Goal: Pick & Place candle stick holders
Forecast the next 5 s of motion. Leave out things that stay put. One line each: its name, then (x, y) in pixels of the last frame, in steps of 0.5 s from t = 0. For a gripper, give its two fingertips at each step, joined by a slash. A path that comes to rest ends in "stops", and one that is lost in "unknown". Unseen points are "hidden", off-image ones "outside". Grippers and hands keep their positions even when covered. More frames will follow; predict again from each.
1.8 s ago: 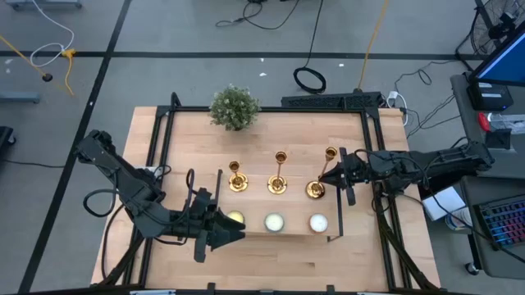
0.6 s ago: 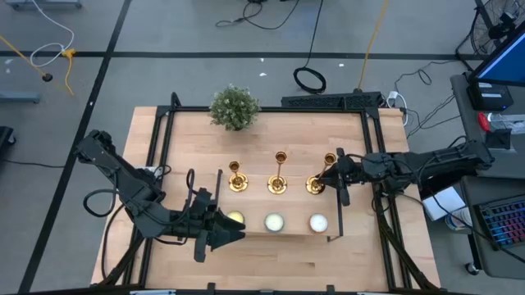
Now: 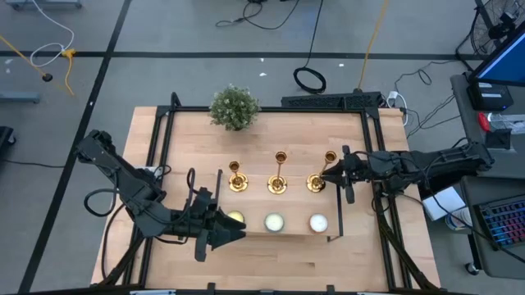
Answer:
robot's left gripper: (247, 227)/(246, 235) (247, 227)/(246, 235) (247, 227)/(246, 235) (247, 227)/(246, 235) (246, 229)/(246, 237) (245, 233)/(244, 242) (238, 251)/(236, 261) (248, 254)/(247, 262) (250, 252)/(250, 253) (260, 238)/(260, 238) (264, 227)/(264, 227)
robot's right gripper: (320, 176)/(320, 173) (320, 177)/(320, 174) (320, 180)/(320, 177) (321, 177)/(321, 174) (323, 168)/(324, 165) (330, 157)/(331, 156) (336, 176)/(336, 176) (337, 227)/(337, 227) (331, 225)/(331, 225) (341, 236)/(341, 236) (347, 236)/(347, 236)

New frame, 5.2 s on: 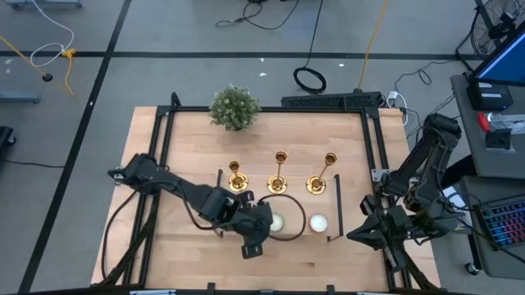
robot's left gripper: (262, 229)/(262, 229) (262, 226)/(262, 226) (263, 228)/(263, 228) (264, 225)/(264, 225) (265, 224)/(265, 224) (266, 224)/(266, 224) (255, 217)/(255, 217) (230, 241)/(230, 241) (213, 262)/(213, 262) stops
robot's right gripper: (347, 236)/(347, 236) (347, 236)/(347, 236) (347, 236)/(347, 236) (347, 236)/(347, 236) (347, 236)/(347, 236) (347, 236)/(347, 236) (349, 242)/(349, 242) (336, 271)/(336, 271) (331, 270)/(331, 270) (330, 256)/(330, 256) (330, 250)/(330, 250)

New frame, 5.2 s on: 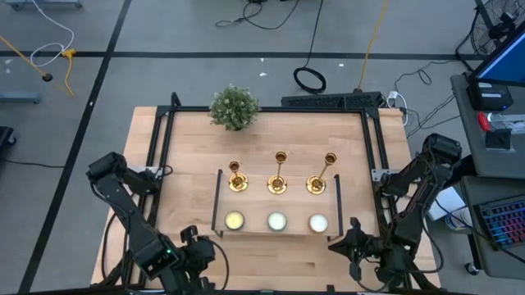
robot's left gripper: (214, 259)/(214, 259) (214, 259)/(214, 259) (214, 259)/(214, 260) (208, 247)/(208, 247) (207, 248)/(207, 248) (206, 243)/(206, 243) (205, 216)/(205, 216) (208, 212)/(208, 212) (209, 211)/(209, 211) (211, 208)/(211, 208) (215, 200)/(215, 200)
robot's right gripper: (329, 249)/(329, 249) (328, 245)/(328, 245) (326, 240)/(326, 240) (325, 247)/(325, 247) (325, 266)/(325, 266) (320, 249)/(320, 249) (329, 238)/(329, 238) (320, 228)/(320, 228) (310, 226)/(310, 226) (317, 223)/(317, 223) (334, 208)/(334, 208)

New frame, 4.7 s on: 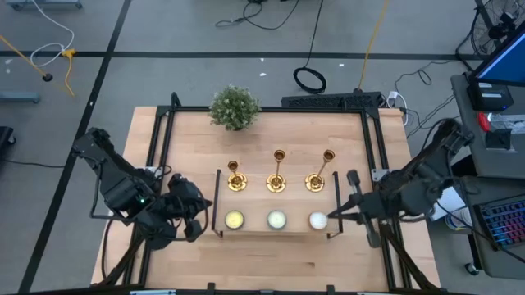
robot's left gripper: (213, 203)/(213, 203) (216, 198)/(216, 198) (218, 194)/(218, 194) (221, 187)/(221, 187) (222, 182)/(223, 182) stops
robot's right gripper: (325, 217)/(325, 217) (340, 201)/(340, 201) (348, 183)/(348, 183) (352, 180)/(352, 180) (354, 181)/(354, 181) (344, 196)/(344, 196) (342, 202)/(342, 202) (341, 196)/(341, 196) (337, 191)/(337, 191) (335, 179)/(335, 179) (332, 160)/(332, 160)

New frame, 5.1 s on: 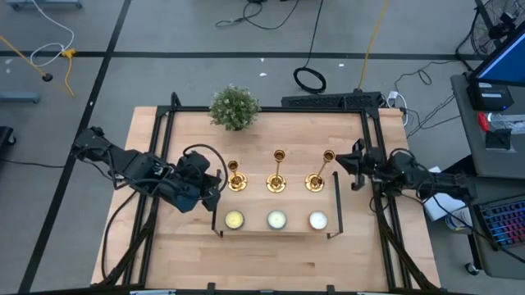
robot's left gripper: (221, 180)/(222, 180) (222, 180)/(222, 180) (222, 180)/(222, 180) (222, 180)/(222, 180) (222, 180)/(222, 180) (222, 179)/(222, 180) (222, 178)/(222, 179) (209, 166)/(209, 166) (185, 146)/(185, 147) (188, 176)/(188, 176) (177, 146)/(177, 146)

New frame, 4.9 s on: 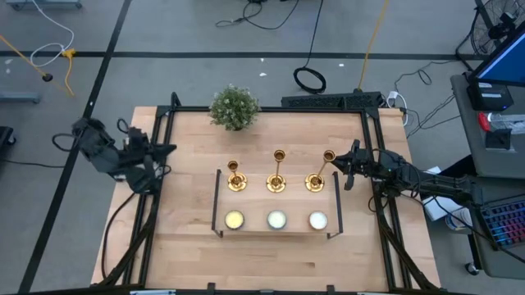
robot's left gripper: (179, 148)/(179, 148) (187, 171)/(187, 171) (196, 178)/(196, 178) (203, 169)/(203, 169) (204, 173)/(204, 173) (203, 173)/(203, 173) (204, 174)/(204, 174) (208, 175)/(208, 175) (211, 171)/(211, 171) (211, 165)/(211, 167) (211, 165)/(211, 166)

